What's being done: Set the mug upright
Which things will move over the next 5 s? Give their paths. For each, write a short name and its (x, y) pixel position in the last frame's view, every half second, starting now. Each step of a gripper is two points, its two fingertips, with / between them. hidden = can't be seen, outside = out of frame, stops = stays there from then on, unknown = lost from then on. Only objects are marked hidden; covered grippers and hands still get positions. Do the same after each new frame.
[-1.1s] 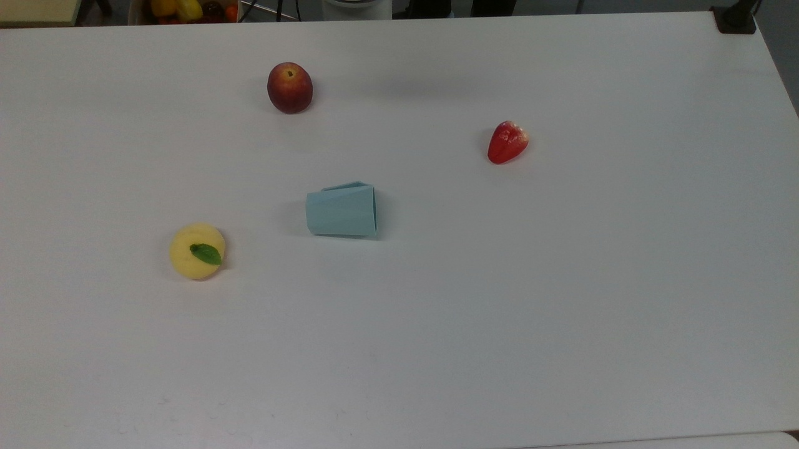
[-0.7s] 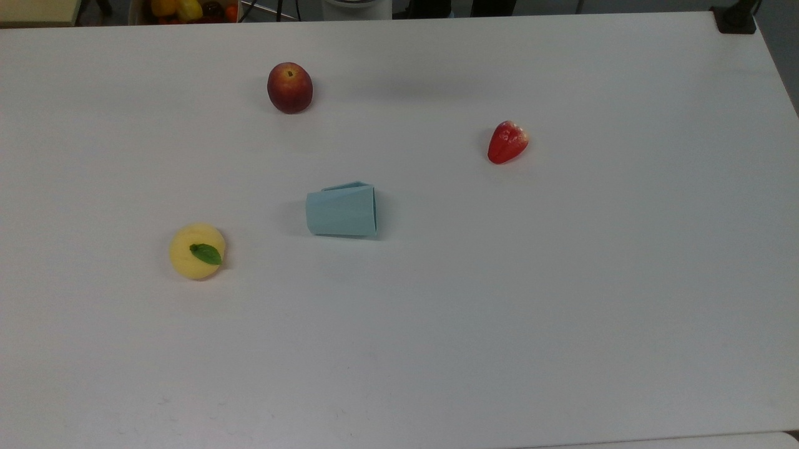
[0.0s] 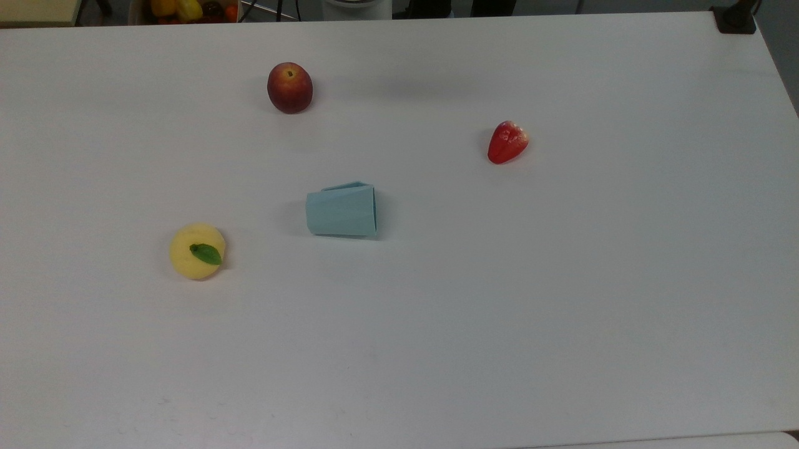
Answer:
light blue hexagonal mug: (342, 211) (342, 211) (342, 211) (342, 211) (342, 211) (342, 211) (338, 212) (360, 197) (361, 183) (346, 190) (346, 192)
gripper: outside (301, 1)/outside (343, 64)/(411, 76) (357, 140)/(414, 161) (360, 183)/(409, 205) (334, 188)/(378, 209) (326, 198)/(342, 206) (339, 187)/(344, 189) (345, 176)/(352, 177) (321, 197)/(327, 196) (319, 201)/(337, 197)

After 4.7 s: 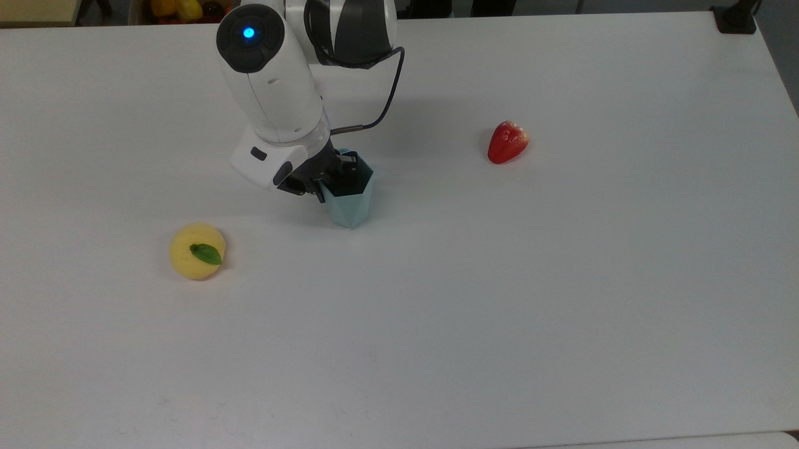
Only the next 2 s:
gripper: (324, 199)/(329, 198) (311, 202)/(349, 194) (309, 147)/(376, 141) (319, 4)/(391, 8) (301, 12)/(374, 10)

